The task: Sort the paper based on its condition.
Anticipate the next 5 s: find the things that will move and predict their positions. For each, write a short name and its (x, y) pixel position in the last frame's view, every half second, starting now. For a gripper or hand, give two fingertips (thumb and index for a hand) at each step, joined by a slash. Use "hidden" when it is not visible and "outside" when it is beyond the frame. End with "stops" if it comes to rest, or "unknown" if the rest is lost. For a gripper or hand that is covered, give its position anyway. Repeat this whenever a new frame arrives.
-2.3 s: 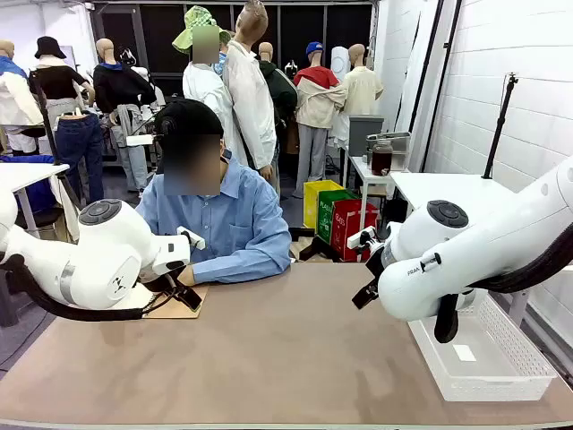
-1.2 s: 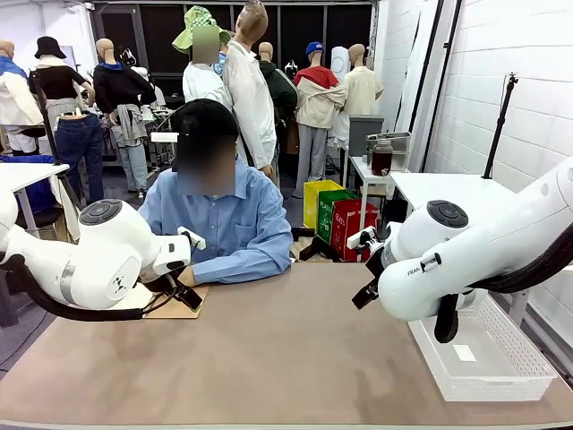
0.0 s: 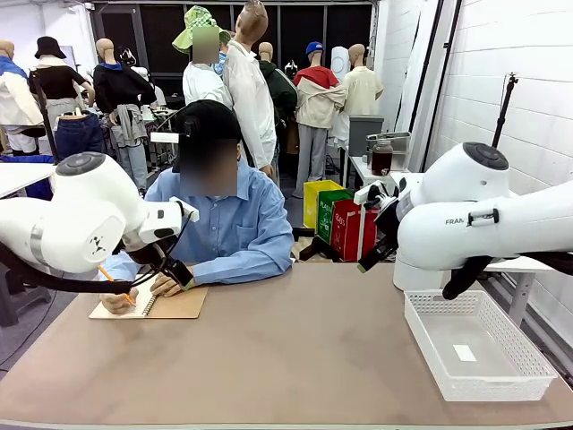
hand on the right: (158, 275)/(150, 289) (158, 275)/(150, 289) (158, 275)/(150, 289) (158, 275)/(150, 289) (157, 276)/(145, 295) (157, 277)/(141, 300) stops
robot's left gripper: (189, 288)/(163, 271) (183, 258)/(156, 241) (175, 243)/(148, 226) (168, 230)/(141, 214) stops
robot's right gripper: (385, 252)/(360, 269) (385, 238)/(361, 257) (386, 217)/(363, 236) (386, 213)/(364, 231) stops

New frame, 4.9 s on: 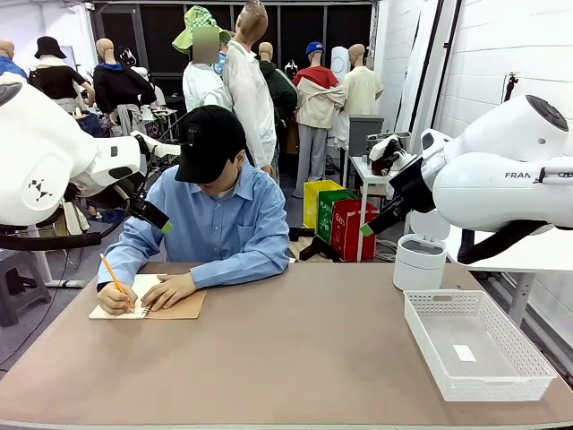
orange pencil: (117, 283) (117, 283) (117, 282) (116, 282) (114, 282) (113, 282) (113, 282) (112, 281) (109, 282) (105, 284) (103, 283)
hand on the left: (133, 301)/(127, 298) (132, 301)/(127, 298) (132, 301)/(126, 298) (131, 301)/(125, 298) (130, 301)/(124, 298) (129, 301)/(123, 298) (128, 300)/(122, 298) (126, 300)/(121, 298) (123, 299)/(119, 300) (120, 298)/(117, 301) (118, 297)/(116, 302)

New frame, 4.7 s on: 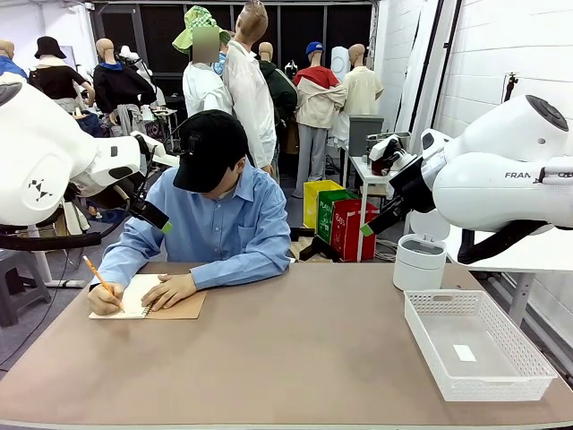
hand on the left: (119, 297)/(116, 302) (117, 297)/(115, 302) (116, 297)/(114, 302) (113, 297)/(111, 302) (111, 296)/(109, 302) stops

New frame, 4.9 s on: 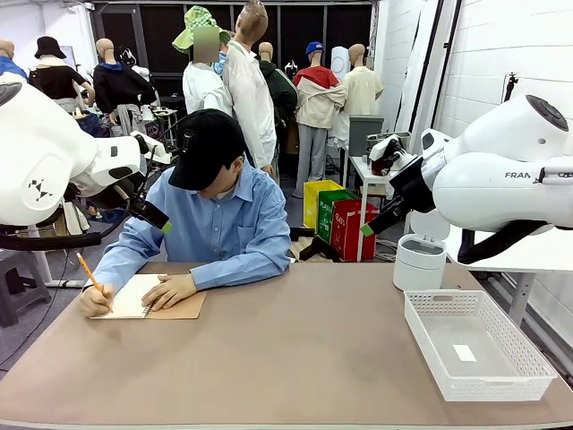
hand on the left: (108, 297)/(106, 302) (107, 296)/(105, 302) (107, 296)/(104, 302) (107, 295)/(103, 302) (106, 295)/(103, 301) (102, 295)/(98, 301) (98, 295)/(96, 302) stops

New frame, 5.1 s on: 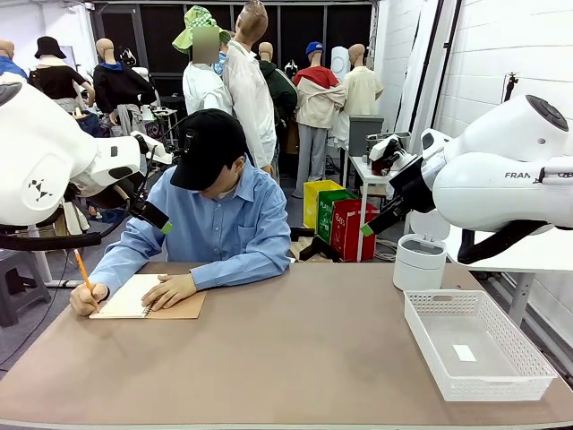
orange pencil: (88, 281) (81, 282) (87, 287) (93, 291) (138, 282) (204, 295) (218, 298) stops
white sheet of notebook paper: (128, 296) (128, 296) (128, 296) (128, 296) (128, 296) (128, 296) (131, 295) (135, 290) (149, 275) (163, 260) (176, 245)
hand on the left: (97, 296)/(94, 303) (93, 297)/(90, 303) (92, 301)/(89, 302) (91, 305)/(88, 300) (138, 286)/(132, 288) (138, 303)/(130, 310) (139, 298)/(133, 306) (156, 295)/(146, 305) (167, 273)/(164, 282) (178, 252)/(181, 259) (189, 230)/(199, 236)
hand on the right: (158, 277)/(141, 301) (158, 277)/(141, 301) (158, 277)/(141, 301) (158, 277)/(141, 301) (161, 272)/(159, 285) (205, 290)/(210, 293) (195, 282)/(208, 289) (164, 299)/(151, 314) stops

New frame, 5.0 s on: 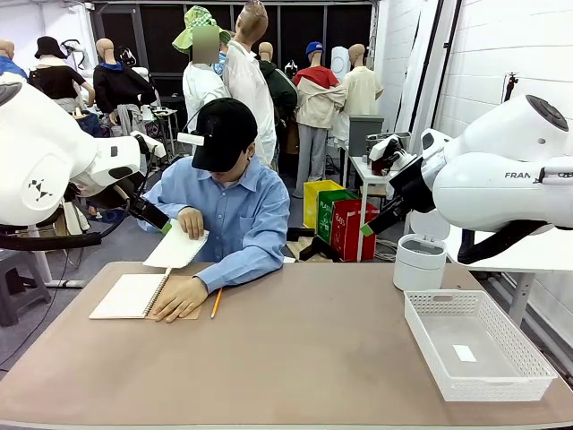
hand on the left: (189, 230)/(199, 236) (185, 233)/(189, 241) (182, 237)/(178, 246) (177, 233)/(170, 245) (156, 231)/(156, 237) (154, 229)/(155, 236) (157, 229)/(158, 236) (161, 229)/(162, 237) (169, 227)/(165, 241) (176, 226)/(168, 245) (178, 221)/(176, 239)
hand on the right: (165, 297)/(152, 314) (165, 297)/(152, 314) (165, 297)/(152, 314) (165, 297)/(152, 314) (165, 297)/(152, 314) (168, 290)/(156, 305) (184, 254)/(175, 263) (192, 233)/(184, 239) (189, 234)/(178, 243) (185, 235)/(173, 246) (187, 222)/(173, 230)

